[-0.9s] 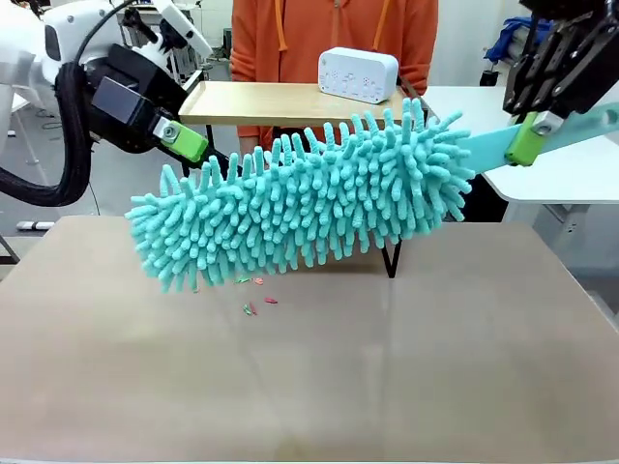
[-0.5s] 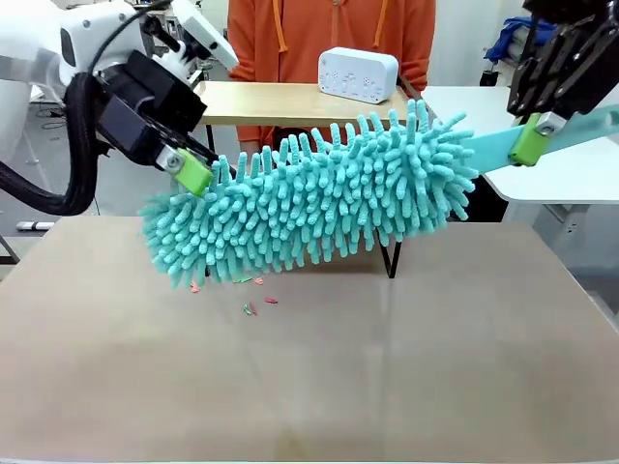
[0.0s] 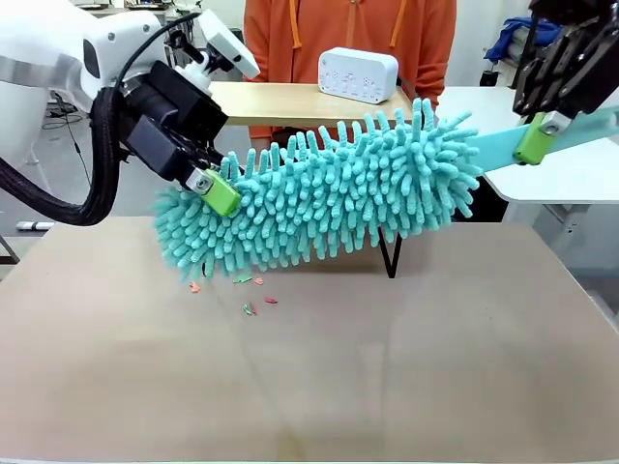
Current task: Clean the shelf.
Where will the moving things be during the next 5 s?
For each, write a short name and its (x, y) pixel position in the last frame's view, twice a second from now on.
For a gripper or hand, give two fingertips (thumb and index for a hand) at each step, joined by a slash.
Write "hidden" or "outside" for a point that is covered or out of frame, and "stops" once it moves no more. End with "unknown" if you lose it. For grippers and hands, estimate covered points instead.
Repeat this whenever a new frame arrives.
teal microfiber duster: (360, 185) (365, 185) (368, 188) (368, 192) (348, 192) (315, 187) (255, 182) (176, 175) (98, 169) (78, 166) (74, 164)
hand on the left: (267, 172)/(261, 185) (272, 173)/(267, 186) (276, 174)/(270, 187) (276, 175)/(270, 187) (275, 174)/(269, 187) (273, 173)/(268, 186) (273, 173)/(267, 186) (272, 173)/(266, 186) (272, 173)/(266, 186) (192, 146)/(185, 166) (100, 102)/(103, 125)
hand on the right: outside outside outside outside outside (408, 200)/(411, 215) (406, 198)/(409, 213) (403, 196)/(405, 211) (399, 193)/(401, 208) (394, 191)/(397, 206) (389, 187)/(393, 202)
robot's left gripper: (244, 217)/(278, 223) (259, 227)/(276, 228) (265, 232)/(273, 233) (265, 234)/(273, 235) (255, 256)/(263, 256) (221, 246)/(230, 246) (162, 179)/(174, 180) outside/(1, 57) (68, 158)/(71, 166) (78, 170)/(79, 178) (76, 169)/(78, 177)
robot's right gripper: (515, 161)/(521, 161) (517, 161)/(524, 161) (518, 162)/(525, 162) (507, 151)/(556, 142) (509, 129)/(539, 87) (538, 209)/(529, 161) (539, 227)/(529, 177) (538, 220)/(529, 170) stops

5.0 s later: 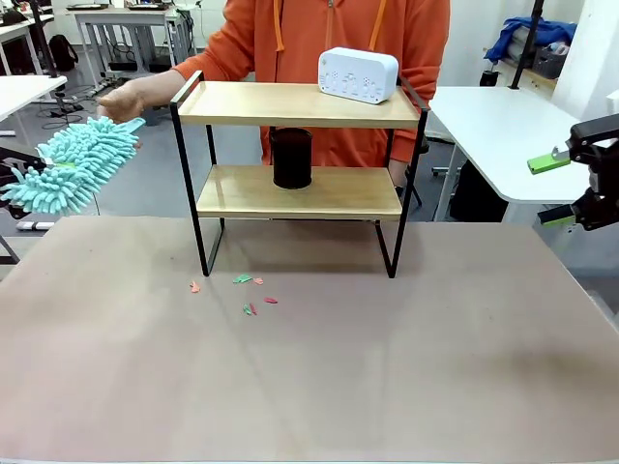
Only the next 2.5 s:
teal microfiber duster: (74, 164) (74, 162) (80, 160) (135, 70) (204, 65) (273, 60)
hand on the left: (100, 102)/(103, 125) (129, 124)/(112, 123) (133, 125)/(116, 124) (201, 123)/(200, 133) (235, 127)/(236, 137) (270, 131)/(272, 140)
hand on the right: (389, 187)/(393, 202) (385, 184)/(388, 198) (383, 184)/(387, 198) (374, 184)/(377, 198) (370, 185)/(373, 199) (366, 187)/(368, 200)
robot's left gripper: (76, 169)/(78, 177) (74, 163)/(78, 185) (73, 160)/(79, 190) (97, 197)/(107, 238) (129, 238)/(137, 274) (122, 231)/(130, 267)

